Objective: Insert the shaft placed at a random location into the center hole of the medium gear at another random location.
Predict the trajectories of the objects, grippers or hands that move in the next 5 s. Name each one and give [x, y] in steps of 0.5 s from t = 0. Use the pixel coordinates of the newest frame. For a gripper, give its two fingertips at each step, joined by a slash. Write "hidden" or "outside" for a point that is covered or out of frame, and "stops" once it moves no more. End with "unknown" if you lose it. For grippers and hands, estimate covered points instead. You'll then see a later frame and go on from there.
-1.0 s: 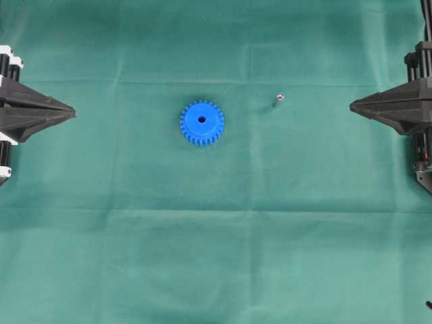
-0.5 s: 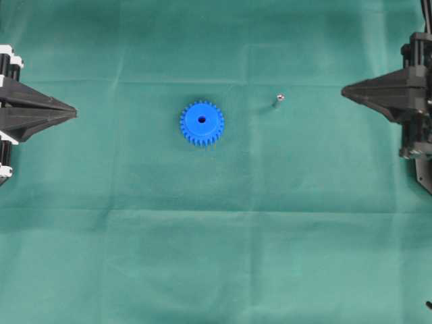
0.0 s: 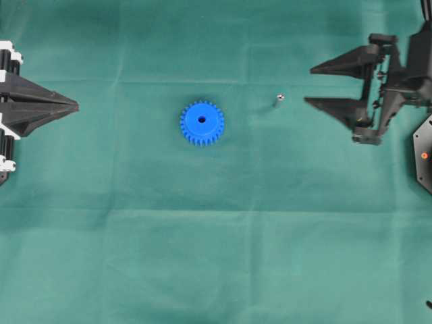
small metal shaft: [279, 101] [279, 101] [279, 101] [279, 101] [278, 100] [279, 97] [281, 89] [279, 89] [256, 94] [213, 105] [196, 111]
robot's right gripper: [300, 102]/[307, 64] [278, 110]/[287, 75] [271, 110]/[281, 78] [270, 106]/[278, 80] [273, 96]/[275, 91] [273, 92]/[275, 88] [277, 82]/[279, 77] [277, 81]/[279, 76] [250, 89]/[251, 83] [200, 100]/[201, 95] [188, 104]/[190, 98]

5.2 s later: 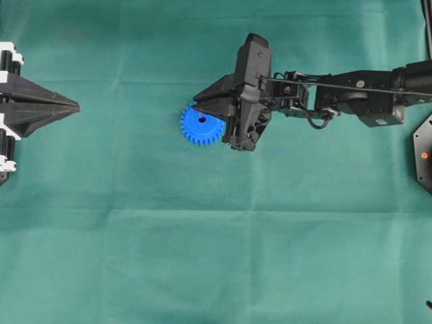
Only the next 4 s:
small metal shaft: [195, 111] [192, 113] [196, 111] [199, 115] [201, 117] [201, 118] hidden hidden hidden
robot's right gripper: [189, 104]/[190, 99] [187, 107]/[188, 102] [189, 105]/[190, 100] [190, 106]/[191, 100] [190, 110]/[192, 105] [192, 116]/[193, 111] [194, 120]/[195, 115] [193, 121]/[194, 116] [191, 134]/[197, 106]

